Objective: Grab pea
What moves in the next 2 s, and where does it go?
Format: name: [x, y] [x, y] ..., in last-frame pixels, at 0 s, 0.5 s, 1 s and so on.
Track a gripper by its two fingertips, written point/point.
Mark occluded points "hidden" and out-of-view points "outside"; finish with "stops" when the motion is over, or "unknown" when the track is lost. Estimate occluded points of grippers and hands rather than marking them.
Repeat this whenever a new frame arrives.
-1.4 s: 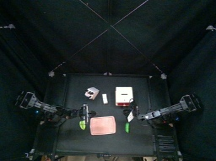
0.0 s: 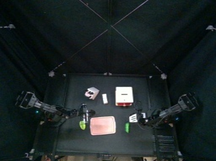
right gripper: [131, 116]/[131, 118] [130, 120]/[131, 123] [130, 122]/[131, 127] [128, 123]/[130, 129] [127, 124]/[129, 131]

